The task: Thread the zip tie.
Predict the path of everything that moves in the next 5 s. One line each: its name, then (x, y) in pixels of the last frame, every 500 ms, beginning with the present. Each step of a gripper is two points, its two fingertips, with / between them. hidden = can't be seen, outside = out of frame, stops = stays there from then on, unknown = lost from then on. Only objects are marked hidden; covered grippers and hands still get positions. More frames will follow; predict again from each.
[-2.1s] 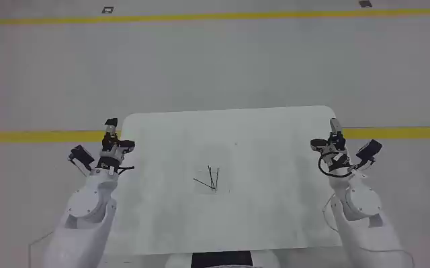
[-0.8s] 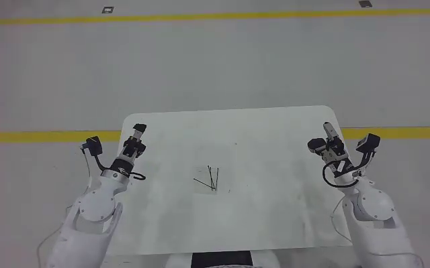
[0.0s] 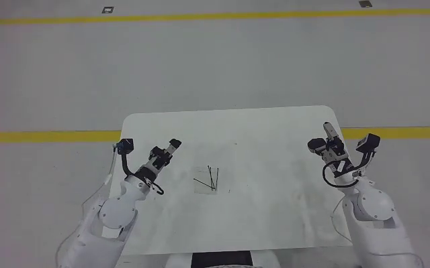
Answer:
left gripper: (177, 142)/(157, 150) (207, 164)/(176, 161) (223, 175)/(190, 172) (226, 177)/(193, 172) (228, 180)/(197, 172) (232, 179)/(200, 173) (233, 174)/(202, 171) (221, 173)/(205, 169) (214, 174)/(205, 169) (214, 176)/(204, 171) (215, 178)/(205, 172)
right gripper: (327, 124)/(310, 145) (323, 135)/(306, 153) stops

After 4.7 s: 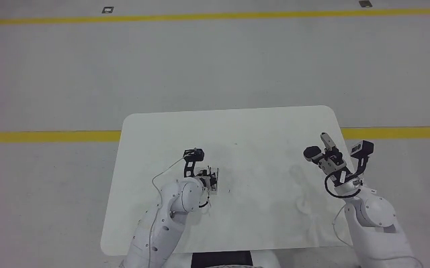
black zip tie: (211, 178) (211, 178) (212, 178) (212, 178) (212, 178) (212, 179) (218, 180) (229, 187) (231, 189) (230, 188) (224, 188)
left gripper: (215, 178)/(204, 172) (216, 179)/(206, 172) (215, 179)/(205, 172) (216, 179)/(206, 172) (217, 178)/(207, 172) (217, 177)/(207, 172) (221, 179)/(215, 173) (231, 185)/(227, 179) (233, 186)/(230, 182) (232, 185)/(230, 182) (227, 185)/(225, 183)
right gripper: (323, 135)/(306, 153) (323, 135)/(306, 153) (323, 135)/(306, 153) (323, 135)/(306, 153) (323, 135)/(306, 153) (323, 135)/(306, 153) (323, 135)/(306, 153) (323, 135)/(306, 153) (312, 141)/(299, 156) (298, 148)/(291, 160) (290, 153)/(286, 162)

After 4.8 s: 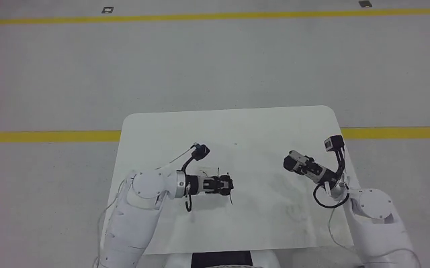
black zip tie: (229, 188) (217, 188) (205, 187) (196, 187) (191, 188) (191, 188) (191, 188) (191, 188) (179, 182) (170, 177) (168, 174)
left gripper: (232, 185)/(230, 183) (220, 184)/(218, 183) (207, 184)/(205, 182) (199, 184)/(197, 183) (194, 184)/(192, 183) (194, 184)/(192, 183) (194, 184)/(192, 183) (194, 184)/(192, 183) (181, 180)/(179, 178) (174, 174)/(172, 173) (171, 172)/(169, 170)
right gripper: (290, 153)/(286, 162) (290, 153)/(286, 162) (290, 153)/(286, 162) (290, 153)/(286, 162) (277, 155)/(276, 161) (245, 160)/(254, 157) (222, 165)/(236, 154) (214, 170)/(228, 153) (202, 176)/(216, 156) (196, 179)/(210, 158) (193, 182)/(207, 159)

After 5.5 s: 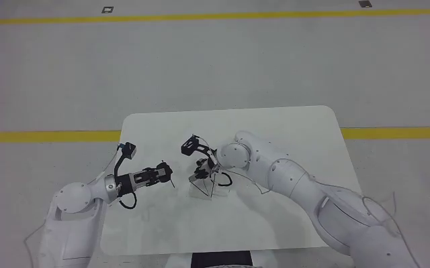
black zip tie: (199, 188) (199, 188) (199, 188) (199, 188) (199, 188) (197, 189) (196, 184) (198, 174) (202, 167) (204, 162) (209, 158)
right gripper: (189, 180)/(198, 162) (185, 184)/(193, 163) (189, 187)/(194, 170) (191, 188)/(194, 175) (192, 187)/(193, 176) (193, 186)/(191, 178) (190, 180)/(189, 175) (194, 168)/(194, 164) (200, 161)/(201, 159) (203, 156)/(205, 154) (208, 152)/(210, 151)

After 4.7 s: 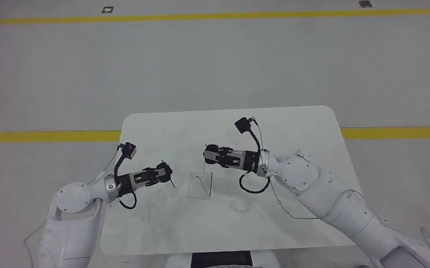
black zip tie: (168, 174) (168, 174) (182, 192) (187, 193) (198, 200) (198, 202) (198, 202) (198, 202) (198, 202) (201, 203) (203, 205)
black zip tie: (204, 159) (213, 157) (225, 157) (227, 159) (226, 159) (231, 161) (231, 161) (227, 155) (214, 150) (211, 153) (211, 158)
left gripper: (171, 172)/(169, 170) (171, 172)/(169, 170) (185, 189)/(183, 188) (191, 190)/(189, 189) (202, 197)/(200, 195) (202, 199)/(201, 197) (202, 199)/(201, 197) (202, 199)/(201, 197) (202, 199)/(201, 197) (205, 201)/(203, 199) (207, 203)/(206, 201)
right gripper: (204, 153)/(206, 152) (212, 151)/(214, 150) (224, 150)/(226, 149) (226, 153)/(228, 152) (224, 153)/(226, 151) (228, 153)/(230, 152) (228, 153)/(230, 152) (224, 148)/(226, 147) (210, 143)/(212, 142) (207, 146)/(209, 144) (207, 150)/(209, 149)

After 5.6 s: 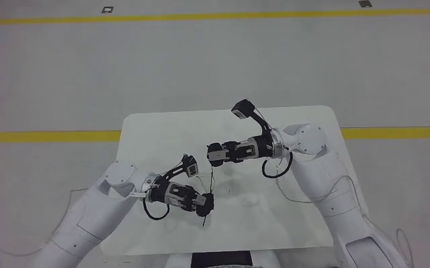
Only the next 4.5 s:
black zip tie: (207, 208) (207, 207) (210, 204) (212, 202) (212, 202) (212, 201) (209, 204) stops

